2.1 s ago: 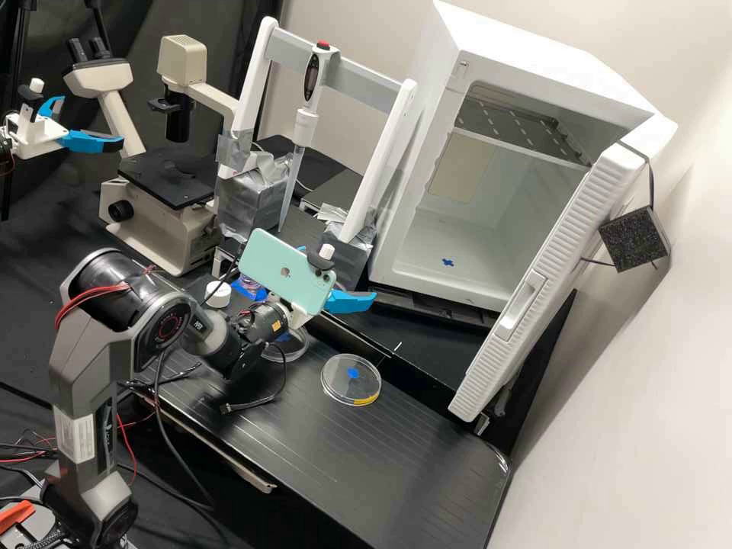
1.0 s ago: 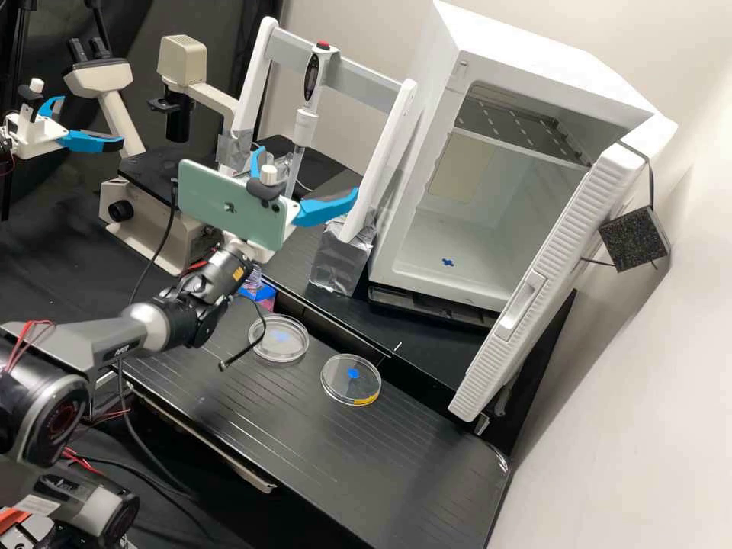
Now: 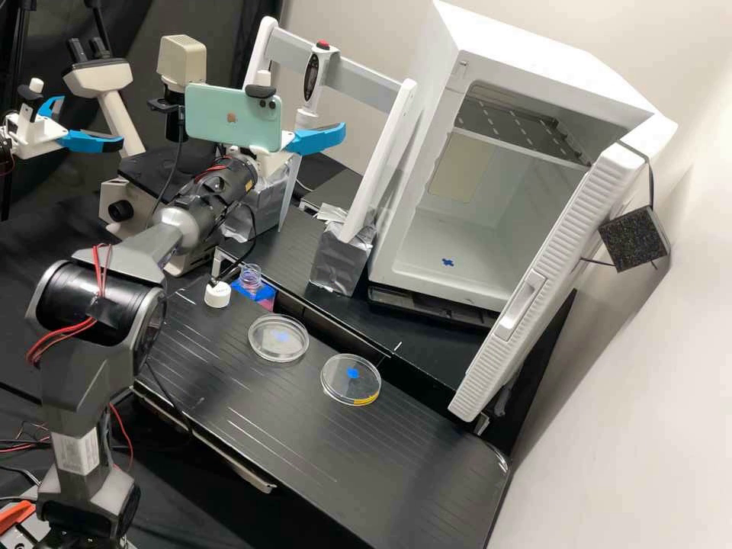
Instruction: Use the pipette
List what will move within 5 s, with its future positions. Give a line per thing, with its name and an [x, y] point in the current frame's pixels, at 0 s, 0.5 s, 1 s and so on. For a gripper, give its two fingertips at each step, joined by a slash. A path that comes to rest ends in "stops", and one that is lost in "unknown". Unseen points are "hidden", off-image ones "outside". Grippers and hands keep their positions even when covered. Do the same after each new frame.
white pipette with red button: [303, 132] [303, 132] [303, 132] [304, 132] [306, 133] [310, 134] [310, 133] [306, 126] [315, 119] [318, 125] [304, 149]
robot's right gripper: [342, 130]/[262, 111] [331, 123]/[310, 118] [332, 125]/[312, 119] [331, 127]/[310, 122] [330, 128]/[309, 123] [330, 127]/[309, 122] [328, 128]/[308, 123] [323, 123]/[302, 115] [337, 114]/[315, 105] [339, 123]/[317, 110] [324, 150]/[303, 135]

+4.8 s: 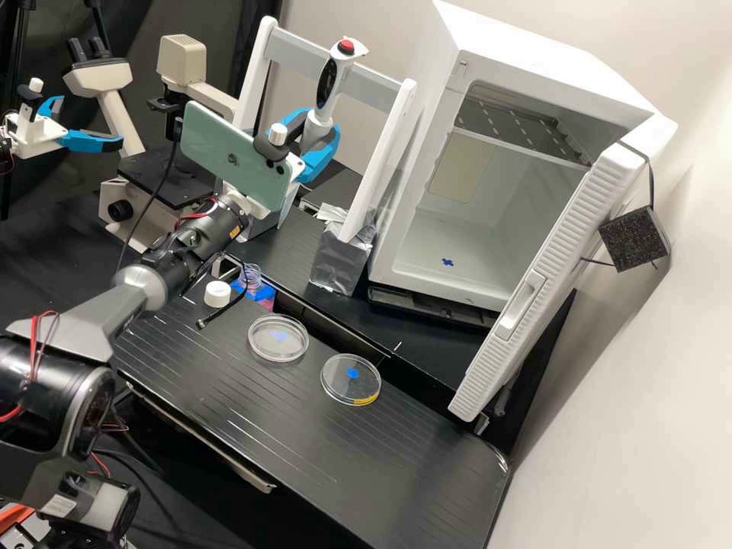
white pipette with red button: [315, 133] [291, 167] [284, 173] [280, 178] [280, 184] [276, 198] [267, 214] [264, 223] [264, 223] [271, 199] [278, 174]
robot's right gripper: [334, 134]/[312, 118] [308, 172]/[286, 158] [300, 170]/[279, 156] [299, 173]/[278, 160] [300, 180]/[280, 167] [296, 192]/[276, 180] [280, 208]/[260, 196] [281, 223]/[263, 212] [282, 220]/[263, 208] [283, 186]/[262, 174] [293, 163]/[269, 150]

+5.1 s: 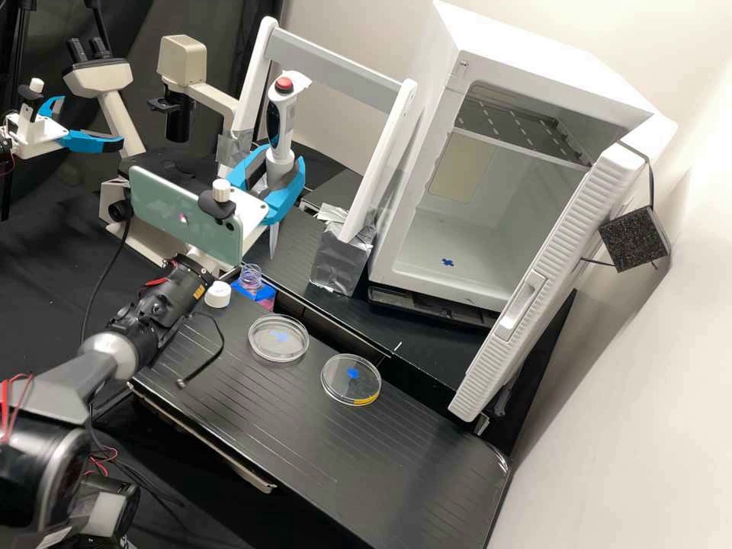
white pipette with red button: [279, 169] [285, 196] [291, 223] [287, 217] [269, 162] [267, 123] [290, 108] [317, 105] [303, 112] [281, 119] [288, 109]
robot's right gripper: [296, 165]/[272, 152] [312, 213]/[288, 200] [316, 234]/[292, 219] [315, 235]/[291, 221] [301, 201]/[275, 188] [277, 103]/[250, 98] [307, 98]/[283, 94] [338, 100]/[315, 94] [326, 106]/[304, 98] [297, 116]/[275, 107] [304, 106]/[282, 97]

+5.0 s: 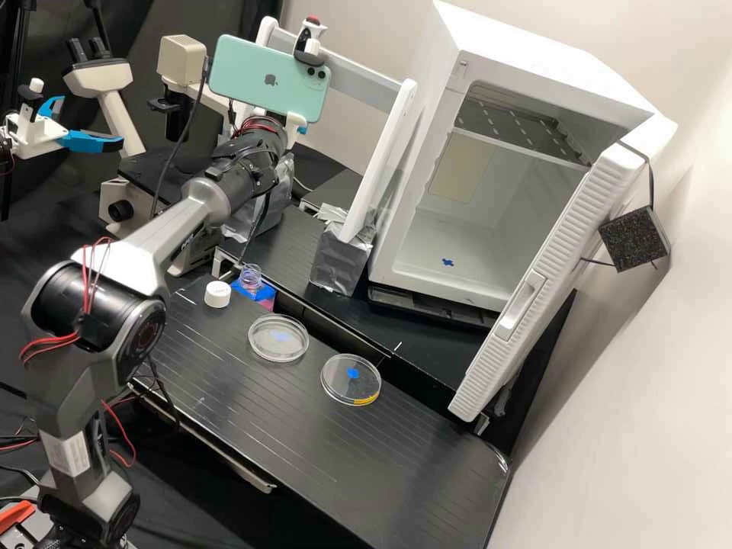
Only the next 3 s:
white pipette with red button: [288, 109] [301, 88] [303, 117] [307, 125] [307, 127] [313, 132] [313, 135]
robot's right gripper: [304, 106]/[282, 97] [321, 83]/[297, 73] [319, 112]/[297, 103] [322, 119]/[300, 111] [322, 123]/[300, 114] [360, 143]/[280, 109] [368, 144]/[288, 108]

